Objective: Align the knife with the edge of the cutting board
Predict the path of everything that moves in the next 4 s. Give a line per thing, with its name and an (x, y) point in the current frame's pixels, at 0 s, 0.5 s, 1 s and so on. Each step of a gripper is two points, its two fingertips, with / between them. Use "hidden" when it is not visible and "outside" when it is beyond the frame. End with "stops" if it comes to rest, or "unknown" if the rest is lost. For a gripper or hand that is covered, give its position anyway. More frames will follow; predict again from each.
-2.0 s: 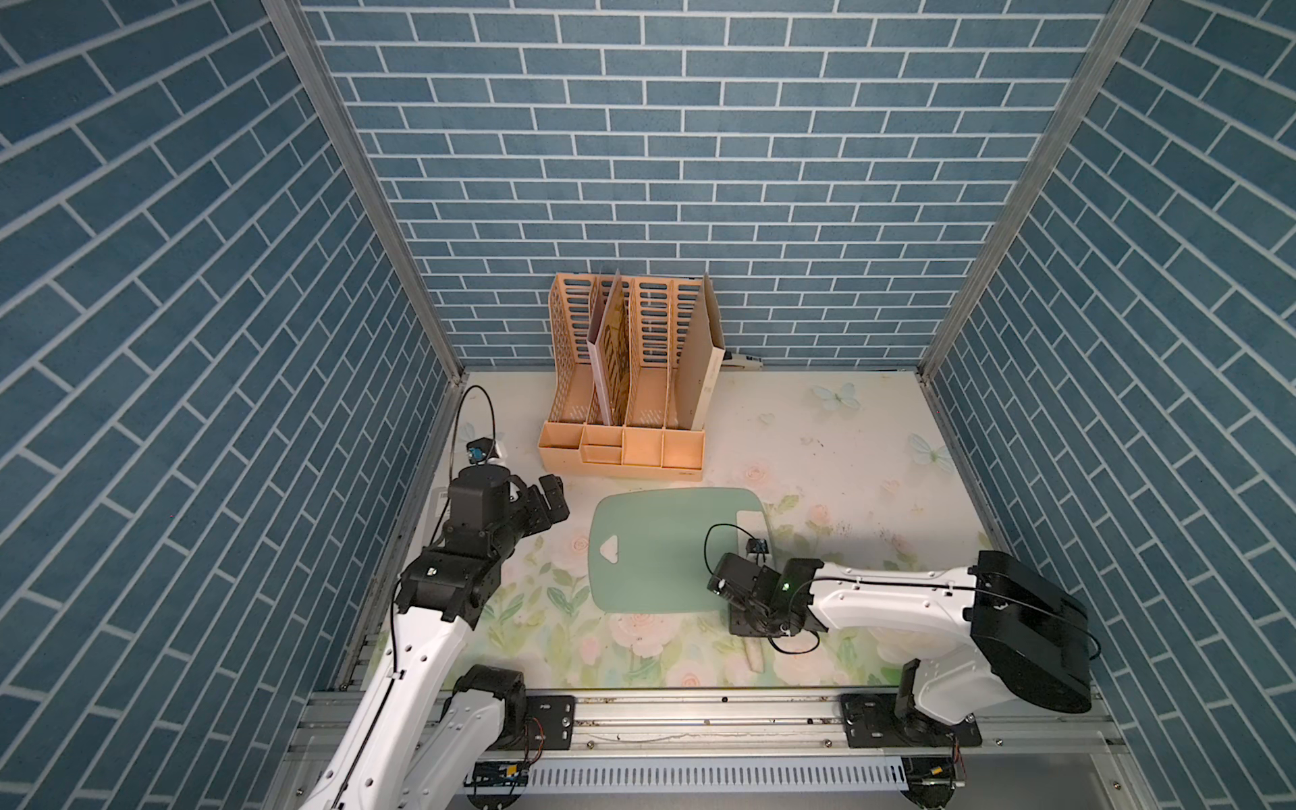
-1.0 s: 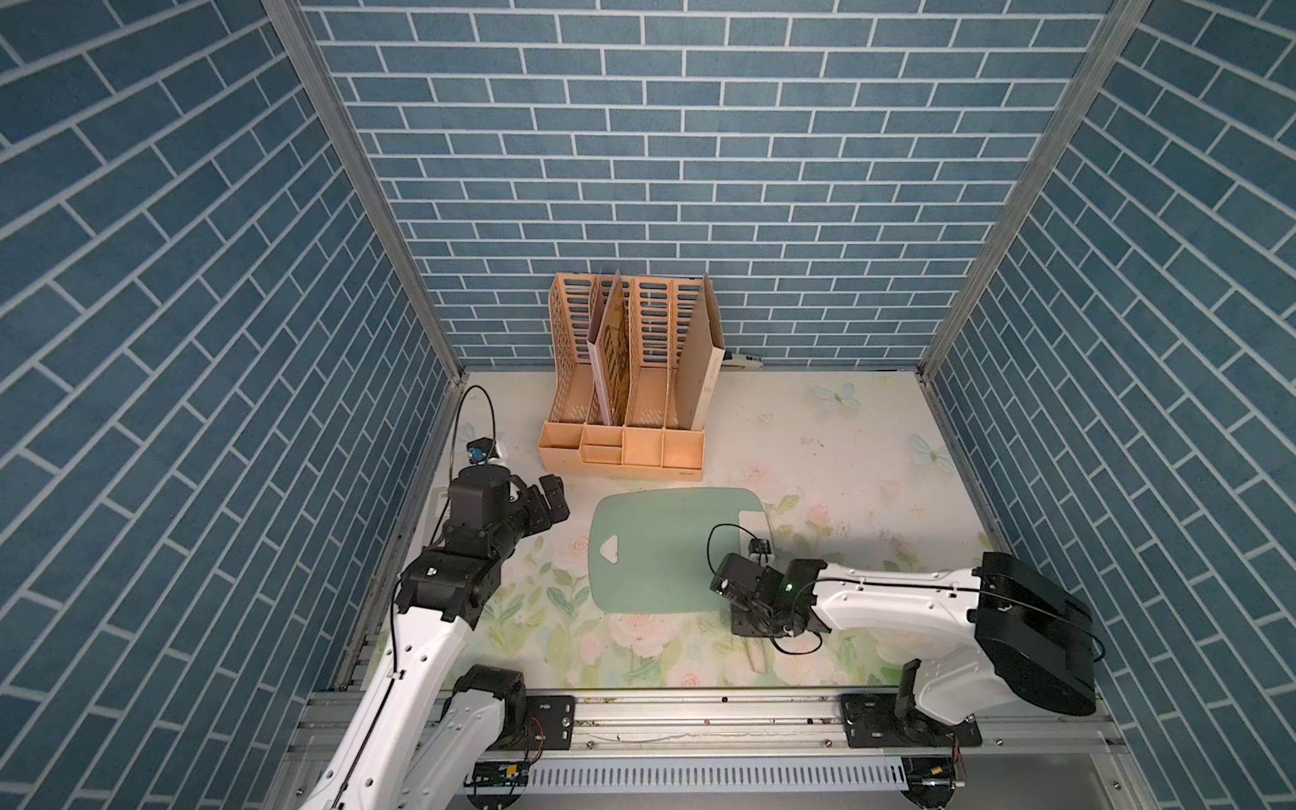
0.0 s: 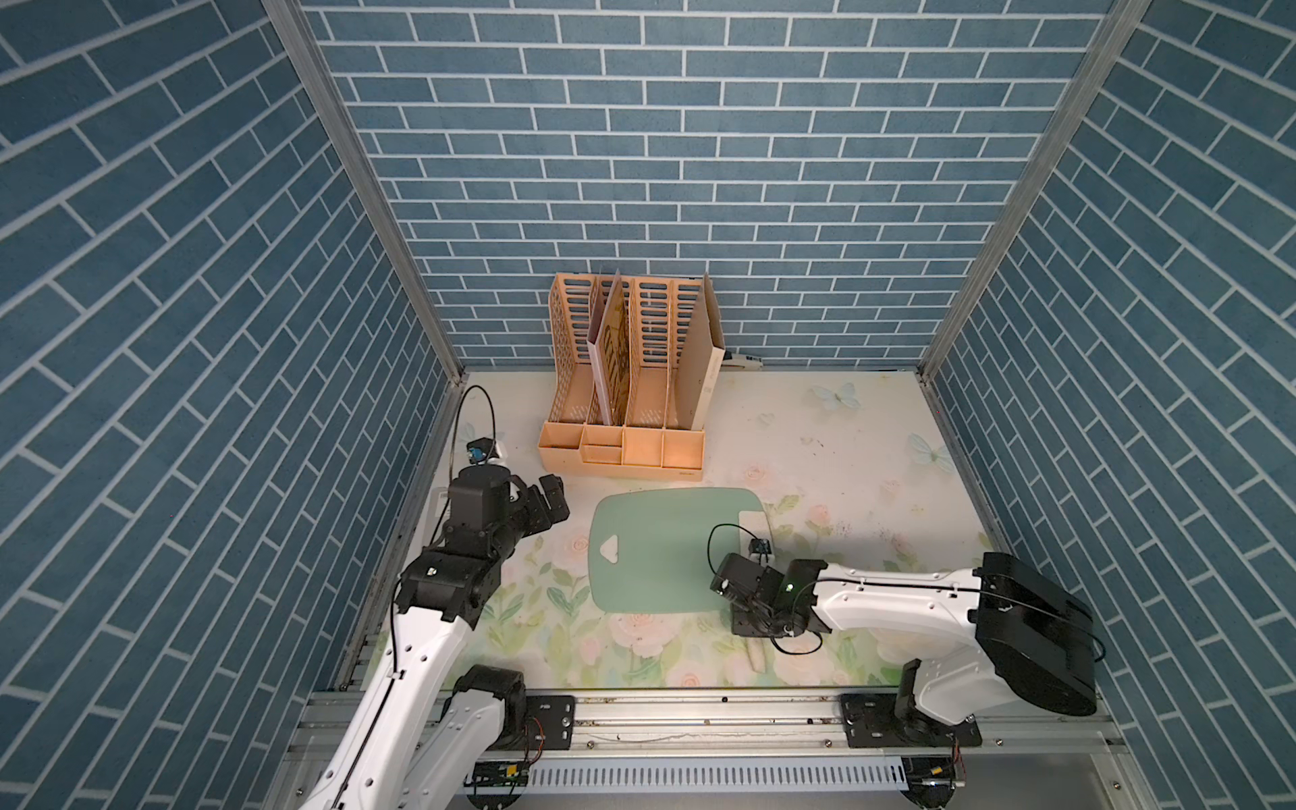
robot's left gripper: (507, 499)/(560, 481) (507, 499)/(560, 481) (507, 499)/(560, 481) (507, 499)/(560, 481) (506, 499)/(560, 481) (480, 483)/(535, 463) (482, 513)/(535, 497) (491, 487)/(543, 478) (494, 477)/(546, 470)
robot's right gripper: (743, 617)/(755, 618) (737, 616)/(757, 617) (735, 616)/(758, 617) (733, 615)/(762, 616) (734, 599)/(766, 600) (810, 458)/(875, 459) (878, 500)/(934, 515) (875, 486)/(910, 492) (860, 472)/(912, 476)

